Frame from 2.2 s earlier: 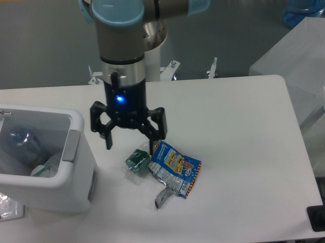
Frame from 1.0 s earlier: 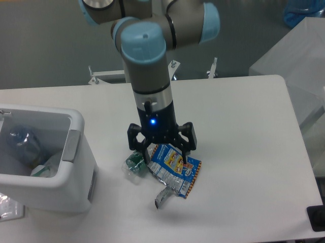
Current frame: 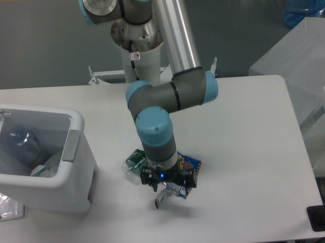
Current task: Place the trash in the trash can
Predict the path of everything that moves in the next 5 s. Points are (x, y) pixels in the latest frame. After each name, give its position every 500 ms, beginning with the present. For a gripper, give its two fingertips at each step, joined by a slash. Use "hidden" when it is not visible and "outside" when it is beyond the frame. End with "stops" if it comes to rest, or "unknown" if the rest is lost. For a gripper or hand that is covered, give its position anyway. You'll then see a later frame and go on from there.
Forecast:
blue snack wrapper: (175, 171) (175, 171) (175, 171) (175, 171) (175, 171) (175, 171) (177, 171) (178, 178) (176, 200) (166, 207) (138, 161)
gripper: (186, 191)/(157, 189) (185, 193)/(158, 188) (180, 192)/(155, 183) (179, 192)/(156, 184) (176, 192)/(160, 186) (172, 190)/(164, 188) (169, 190)/(168, 190) (171, 198)/(171, 198) (169, 203)/(168, 203) (173, 198)/(172, 198) (134, 141)/(133, 141)

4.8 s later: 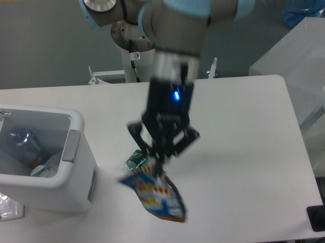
blue snack wrapper: (156, 196) (102, 131) (22, 116) (23, 127) (28, 142) (43, 159) (51, 159) (55, 159) stops
gripper: (155, 176)/(154, 176) (93, 95)/(91, 95) outside outside (18, 125)/(16, 124) (32, 146)/(20, 142) (41, 138)/(5, 126) (138, 143)/(101, 142) (192, 153)/(156, 153) (186, 149)/(158, 140) (179, 143)/(157, 130)

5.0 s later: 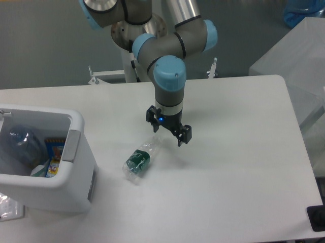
clear bottle with green label: (142, 159) (142, 159) (142, 159) (142, 159) (142, 159) (142, 159) (142, 159) (142, 159) (143, 161) (146, 169) (153, 191)
gripper: (179, 143)/(157, 130) (176, 145)/(155, 131) (173, 144)/(153, 130) (170, 143)/(151, 129) (169, 145)/(151, 132) (168, 145)/(152, 134) (167, 144)/(154, 135) (165, 144)/(156, 137) (166, 144)/(157, 138) (168, 147)/(160, 141) (177, 174)/(166, 168)

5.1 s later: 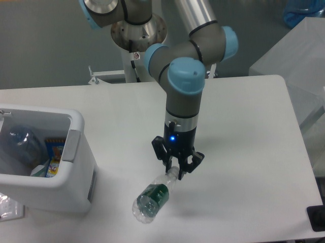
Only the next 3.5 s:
blue snack wrapper: (55, 159) (55, 159) (55, 159) (55, 159) (55, 159) (55, 159) (53, 163) (51, 167)
clear bottle with green label: (155, 196) (160, 207) (146, 197) (101, 178) (54, 162) (6, 147) hidden hidden
gripper: (180, 177)/(169, 172) (179, 186)/(168, 184) (167, 177)/(154, 174) (134, 165)/(120, 161) (74, 149)/(59, 143) (41, 144)/(28, 136) (41, 147)/(24, 136) (46, 140)/(14, 121)

